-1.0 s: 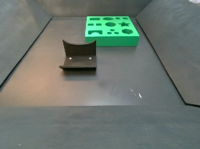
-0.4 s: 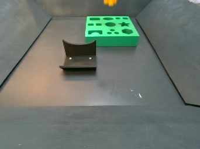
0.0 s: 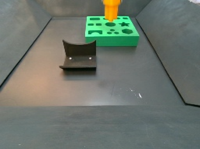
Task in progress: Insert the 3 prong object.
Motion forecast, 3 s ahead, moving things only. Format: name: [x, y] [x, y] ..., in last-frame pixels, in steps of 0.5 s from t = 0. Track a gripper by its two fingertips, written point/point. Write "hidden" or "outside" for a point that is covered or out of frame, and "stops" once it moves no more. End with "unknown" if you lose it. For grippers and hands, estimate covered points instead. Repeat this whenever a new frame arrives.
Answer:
orange three-prong peg: [111, 7] [112, 11] [112, 14] [112, 18] [112, 18] [114, 20] [110, 26]
robot gripper: [102, 2]/[122, 2] [102, 7]/[121, 8] [105, 11]/[120, 14] [106, 15]/[120, 18] [106, 15]/[119, 19] [108, 18]/[121, 22] [105, 25]/[117, 29]

